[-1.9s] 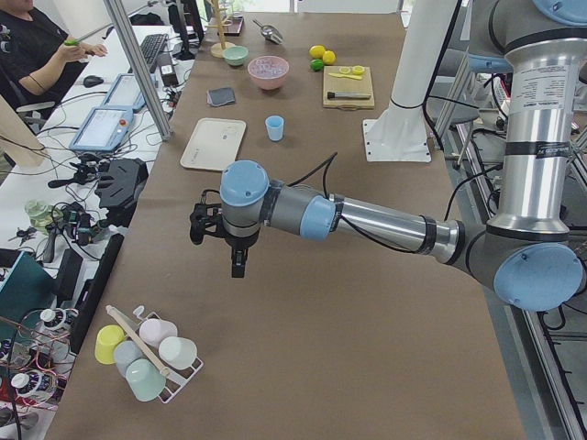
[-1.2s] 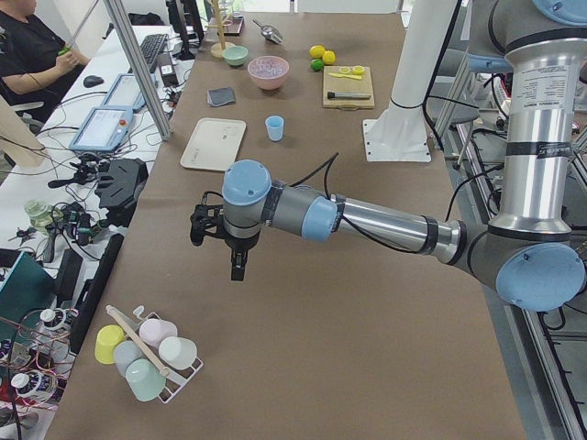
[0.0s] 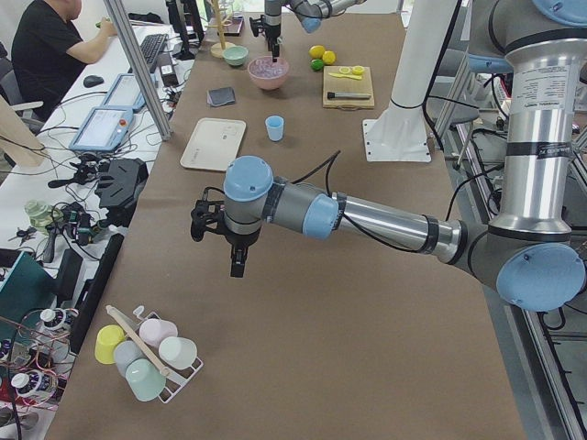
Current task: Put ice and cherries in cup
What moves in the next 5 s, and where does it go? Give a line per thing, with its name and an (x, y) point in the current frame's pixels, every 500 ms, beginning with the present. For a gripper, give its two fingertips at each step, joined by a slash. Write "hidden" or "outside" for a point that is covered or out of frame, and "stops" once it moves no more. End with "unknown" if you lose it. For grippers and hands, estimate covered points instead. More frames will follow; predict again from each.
clear ice cube: (272, 71) (272, 71) (272, 71) (272, 71) (269, 70) (263, 79) (263, 89) (267, 100) (272, 111) (274, 116) hidden
robot's right gripper: (274, 63)/(270, 52) (273, 74)/(270, 64) (273, 76)/(270, 68) (272, 74)/(271, 70) (267, 69)/(266, 66) (259, 72)/(259, 68) (263, 103)/(263, 99) (264, 120)/(264, 116) (269, 117)/(269, 113) (276, 120)/(276, 116) (276, 120)/(276, 116)

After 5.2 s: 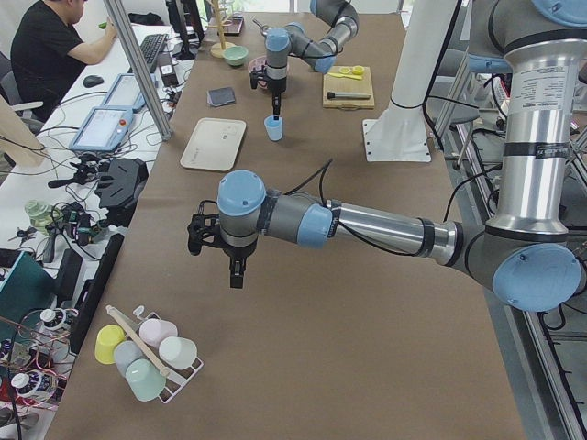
robot's right gripper: (275, 121)/(275, 114) (271, 114)/(271, 104) (265, 74)/(262, 65) (271, 67)/(267, 57) (276, 69)/(273, 60) (279, 72)/(276, 64) (281, 74)/(278, 67) (281, 74)/(278, 68) (279, 73)/(277, 68) (273, 66)/(272, 62) (267, 81)/(267, 77)

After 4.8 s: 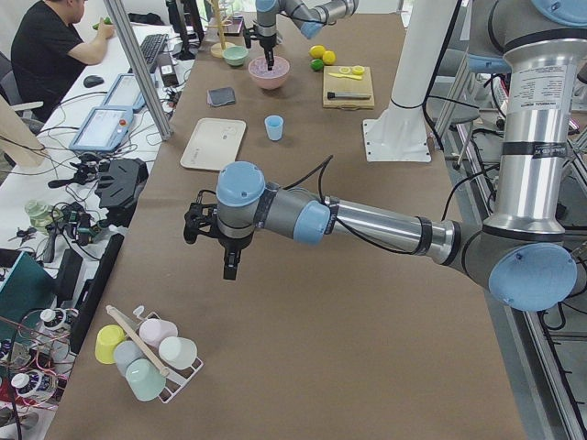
dark red cherries: hidden hidden hidden hidden hidden hidden (250, 226) (250, 226) (250, 226) (250, 226) (246, 202)
clear ice cube: (271, 70) (270, 86) (270, 102) (270, 118) hidden hidden hidden hidden hidden hidden hidden
robot's left gripper: (230, 274)/(235, 242) (230, 273)/(235, 241) (230, 274)/(235, 242) (230, 275)/(235, 243) (228, 271)/(233, 240) (230, 234)/(237, 208) (239, 225)/(245, 204) (236, 235)/(243, 214) (241, 236)/(246, 221) (247, 232)/(249, 225) (243, 217)/(244, 212)
robot's right gripper: (269, 71)/(268, 67) (267, 100)/(267, 96) (267, 119)/(267, 115) (269, 119)/(269, 116) (270, 114)/(271, 102) (262, 66)/(261, 56) (262, 16)/(259, 8) outside outside stops

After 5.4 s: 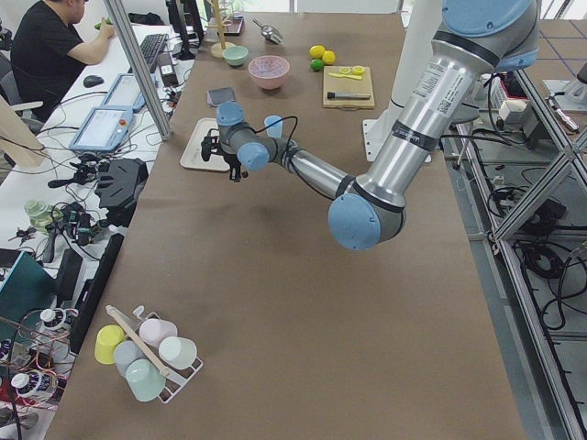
dark red cherries: (241, 176) (254, 145) (267, 116) (276, 124) hidden hidden hidden hidden hidden hidden hidden
robot's left gripper: (238, 182)/(238, 177) (247, 139)/(247, 135) (262, 120)/(261, 116) (275, 119)/(274, 114) (278, 125)/(273, 109) (255, 154)/(252, 136) (238, 216)/(239, 191) (256, 275)/(260, 244) (256, 296)/(258, 264) (253, 299)/(254, 266) (250, 312)/(252, 279)

